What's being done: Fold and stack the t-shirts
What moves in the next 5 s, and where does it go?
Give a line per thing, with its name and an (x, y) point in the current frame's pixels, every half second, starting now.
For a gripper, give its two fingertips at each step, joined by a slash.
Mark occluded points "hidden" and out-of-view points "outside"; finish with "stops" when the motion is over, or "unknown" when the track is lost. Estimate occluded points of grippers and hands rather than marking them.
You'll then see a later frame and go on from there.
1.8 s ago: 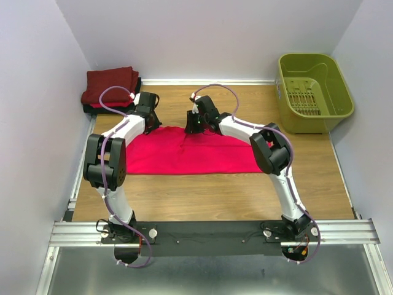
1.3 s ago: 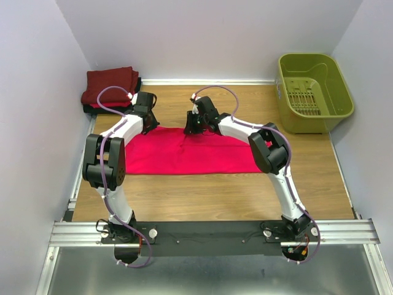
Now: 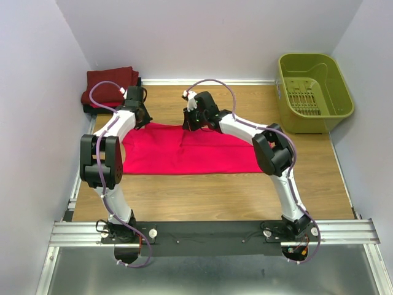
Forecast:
bright pink-red t-shirt: (196, 151) (197, 151) (197, 151) (197, 151) (198, 151) (199, 152) (205, 160) (209, 170) (208, 169) (208, 167) (203, 153)
robot's left gripper: (145, 123)/(145, 123) (145, 126)/(145, 126) (144, 132)/(144, 132) (143, 139)/(143, 139) (130, 145)/(142, 140) (141, 161)/(151, 156) (151, 131)/(162, 128) (163, 113)/(176, 111) (165, 119)/(176, 117) (176, 147)/(184, 145) (177, 121)/(186, 120)
robot's right gripper: (183, 128)/(183, 128) (180, 136)/(180, 136) (179, 143)/(179, 143) (178, 151)/(179, 149) (189, 157)/(193, 152) (221, 158)/(227, 156) (215, 182)/(222, 179) (202, 192)/(210, 188) (212, 197)/(218, 194) (213, 198)/(218, 196) (199, 190)/(204, 187)

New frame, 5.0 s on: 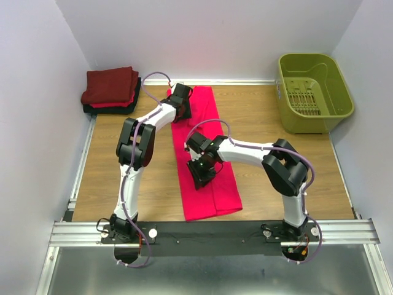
bright pink-red t-shirt: (203, 153) (203, 153) (203, 153) (203, 153) (203, 153) (203, 153) (203, 153) (203, 155) (203, 158) (201, 150) (200, 139)
robot's left gripper: (176, 118)/(186, 117) (163, 110)/(178, 107) (163, 172)/(180, 169) (170, 198)/(187, 194) (173, 209)/(189, 205) (180, 211)/(190, 209) (181, 215)/(189, 213) (186, 216)/(187, 215) (187, 224)/(187, 224) (181, 177)/(181, 177) (178, 155)/(178, 155)
robot's right gripper: (197, 188)/(203, 186) (207, 178)/(219, 174) (230, 190)/(241, 189) (238, 201)/(246, 200) (239, 205)/(239, 205) (238, 206)/(238, 206) (238, 206)/(238, 206) (238, 206)/(238, 206) (241, 214)/(241, 214) (232, 169)/(232, 169) (224, 149)/(224, 149)

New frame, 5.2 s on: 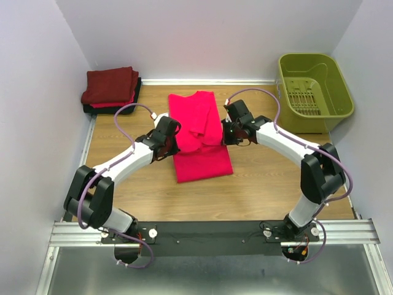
robot's left gripper: (175, 150)/(175, 150) (171, 136)/(171, 136) (172, 134)/(172, 134) (170, 133)/(175, 132) (168, 127)/(181, 125) (183, 160)/(191, 159) (184, 166)/(192, 165) (181, 167)/(190, 165) (178, 163)/(185, 161) (176, 171)/(182, 168) (162, 157)/(177, 153)
robot's right gripper: (222, 143)/(222, 143) (221, 134)/(221, 134) (222, 133)/(222, 133) (222, 132)/(222, 132) (214, 130)/(220, 129) (198, 143)/(200, 143) (198, 132)/(200, 131) (205, 117)/(208, 116) (212, 153)/(215, 153) (224, 167)/(226, 168) (220, 160)/(222, 161)

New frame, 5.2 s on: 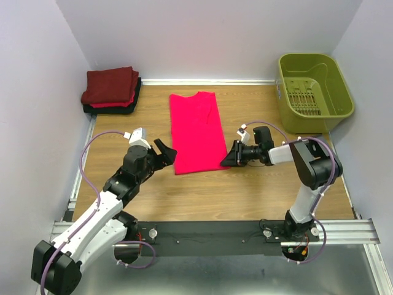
bright pink-red t-shirt: (198, 134) (198, 134) (198, 134) (198, 134) (198, 134) (198, 134) (198, 134) (198, 134) (198, 134) (200, 143) (208, 177)
robot's left gripper: (161, 155)/(175, 151) (162, 165)/(178, 161) (167, 166)/(184, 164) (167, 167)/(184, 166) (167, 169)/(182, 168) (171, 174)/(180, 172) (172, 174)/(181, 171) (174, 172)/(181, 170) (175, 173)/(180, 171) (178, 173)/(178, 173) (187, 214)/(187, 214)
robot's right gripper: (220, 164)/(222, 165) (224, 156)/(234, 157) (227, 164)/(236, 165) (226, 166)/(229, 166) (227, 166)/(227, 166) (227, 166)/(227, 166) (227, 166)/(227, 166) (227, 166)/(227, 166) (227, 167)/(227, 167) (227, 169)/(227, 169) (242, 210)/(242, 210)

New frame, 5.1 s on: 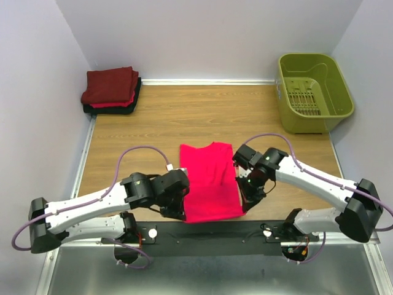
bright pink-red t-shirt: (210, 184) (207, 175) (207, 171) (207, 168) (207, 167) (207, 165) (206, 162) (205, 161) (204, 159) stops
robot's left gripper: (185, 218)/(185, 218) (179, 182)/(179, 182) (179, 162)/(179, 162) (181, 150)/(181, 150) (183, 145)/(183, 145) (180, 146)/(180, 146) (178, 147)/(178, 147) (175, 144)/(175, 144) (170, 157)/(171, 156) (172, 148)/(185, 144) (177, 145)/(181, 143)
robot's right gripper: (244, 210)/(244, 210) (236, 179)/(236, 179) (236, 161)/(236, 161) (235, 153)/(235, 153) (233, 146)/(233, 146) (233, 143)/(233, 143) (230, 139)/(230, 139) (228, 136)/(228, 136) (223, 136)/(229, 135) (219, 130)/(225, 129) (199, 132)/(203, 132)

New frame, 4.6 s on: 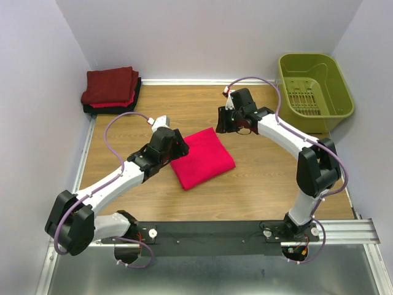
bright pink-red t-shirt: (202, 159) (201, 159) (198, 158) (194, 156) stops
robot's left gripper: (176, 149)/(187, 146) (175, 147)/(178, 145) (170, 142)/(174, 139) (179, 147)/(189, 145) (172, 172)/(179, 169) (147, 147)/(164, 139) (123, 143)/(143, 135) (120, 143)/(141, 136) (120, 142)/(141, 136) (125, 141)/(145, 136) (159, 137)/(172, 134)
robot's right gripper: (217, 130)/(223, 129) (198, 133)/(202, 134) (203, 137)/(207, 138) (209, 149)/(212, 150) (213, 168)/(216, 169) (185, 165)/(189, 166) (182, 170)/(186, 173) (169, 168)/(174, 170) (177, 151)/(182, 154) (202, 130)/(206, 134) (206, 131)/(211, 134)

